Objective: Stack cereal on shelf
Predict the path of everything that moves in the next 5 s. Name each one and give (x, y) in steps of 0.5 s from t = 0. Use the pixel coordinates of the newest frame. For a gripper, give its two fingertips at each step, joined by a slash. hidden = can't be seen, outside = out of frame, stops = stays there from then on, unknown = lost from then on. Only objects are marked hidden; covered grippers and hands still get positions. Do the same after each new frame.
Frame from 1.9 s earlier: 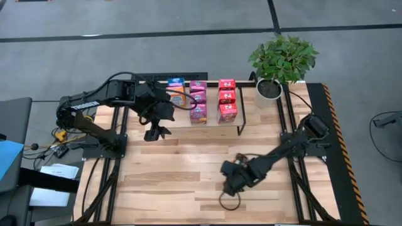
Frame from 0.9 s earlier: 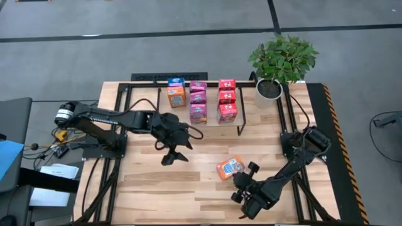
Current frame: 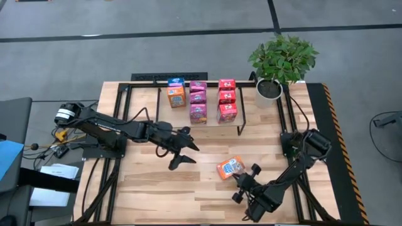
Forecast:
robot's left gripper: (200, 151)/(196, 163) (199, 152)/(196, 163) (199, 151)/(197, 163) (199, 150)/(197, 162) (199, 150)/(197, 162) (209, 151)/(208, 162) (218, 163)/(217, 176) (219, 163)/(218, 178) (217, 159)/(217, 174) (219, 159)/(220, 174) (221, 160)/(222, 174)
robot's right gripper: (232, 174)/(233, 173) (233, 173)/(233, 173) (233, 175)/(234, 174) (234, 176)/(235, 175) (236, 178)/(237, 177) (239, 183)/(240, 181) (239, 184)/(240, 181) (232, 182)/(234, 177) (226, 178)/(228, 173) stops

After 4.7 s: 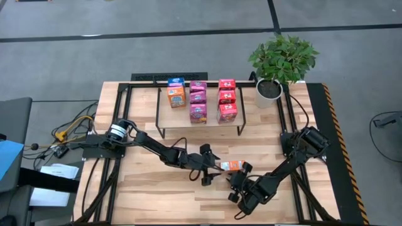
orange cereal box: (232, 166) (232, 166) (232, 166) (225, 164) (205, 158) (181, 136) (175, 122) (180, 118) (175, 113) (169, 114) (167, 118)
robot's left gripper: (221, 159)/(222, 173) (221, 160)/(222, 172) (221, 163)/(221, 170) (214, 164)/(214, 170) (195, 157)/(195, 163) (167, 136)/(167, 143) (152, 115)/(153, 122) (162, 115)/(162, 121) (160, 109)/(159, 115) (159, 110)/(158, 116) (159, 112)/(158, 119)
robot's right gripper: (226, 178)/(228, 173) (226, 178)/(228, 174) (226, 178)/(228, 174) (235, 187)/(237, 183) (239, 189)/(241, 185) (239, 188)/(240, 184) (238, 188)/(240, 184) (238, 189)/(240, 184) (238, 189)/(240, 185) (222, 167)/(223, 162) (204, 136)/(205, 134)

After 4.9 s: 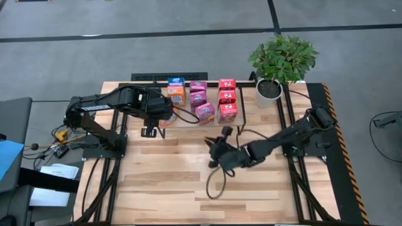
robot's right gripper: (205, 141)/(206, 138) (204, 127)/(204, 126) (200, 124)/(200, 124) (198, 126)/(199, 126) (224, 128)/(224, 128) (227, 122)/(227, 121) (230, 121)/(231, 120) (232, 125)/(232, 124) (231, 133)/(231, 133) (229, 132)/(229, 132) (225, 123)/(225, 123)

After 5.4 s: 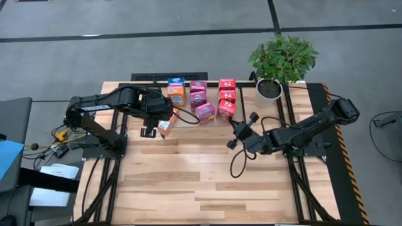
robot's right gripper: (229, 119)/(229, 119) (229, 118)/(229, 118) (213, 126)/(213, 126) (201, 126)/(201, 125) (201, 121)/(201, 120) (197, 119)/(197, 119) (207, 108)/(207, 108) (206, 112)/(206, 111) (207, 115)/(207, 115) (213, 111)/(213, 110) (211, 110)/(211, 110)

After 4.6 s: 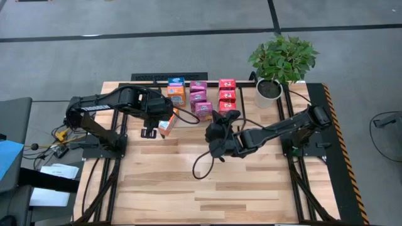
robot's left gripper: (159, 113)/(158, 120) (159, 113)/(158, 120) (159, 113)/(158, 120) (157, 123)/(157, 129) (152, 143)/(153, 149) (162, 188)/(162, 198) (171, 199)/(171, 207) (152, 148)/(156, 159) (158, 143)/(164, 150) (157, 142)/(164, 149) (154, 137)/(166, 148)
robot's right gripper: (213, 110)/(214, 110) (210, 112)/(210, 111) (209, 115)/(209, 114) (197, 137)/(198, 136) (189, 152)/(189, 141) (191, 152)/(191, 140) (199, 153)/(199, 142) (207, 148)/(208, 139) stops

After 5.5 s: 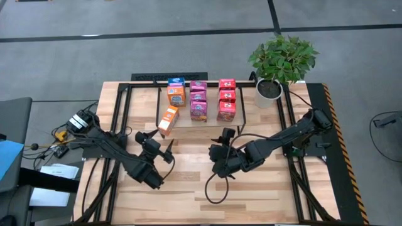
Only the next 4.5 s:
orange cereal box: (169, 121) (169, 121) (170, 121) (170, 122) (172, 126) (174, 129) (176, 123) (178, 114) (174, 107) (170, 113)
robot's left gripper: (159, 128)/(173, 138) (160, 126)/(173, 135) (162, 128)/(170, 134) (163, 129)/(169, 134) (164, 135)/(169, 140) (159, 136)/(162, 141) (164, 127)/(164, 133) (165, 114)/(164, 121) (164, 106)/(162, 113) (156, 110)/(154, 117)
robot's right gripper: (209, 148)/(212, 139) (210, 148)/(212, 140) (212, 147)/(214, 142) (213, 150)/(214, 145) (213, 152)/(214, 147) (214, 153)/(215, 148) (216, 156)/(217, 151) (218, 157)/(219, 152) (218, 156)/(219, 151) (217, 153)/(219, 148)

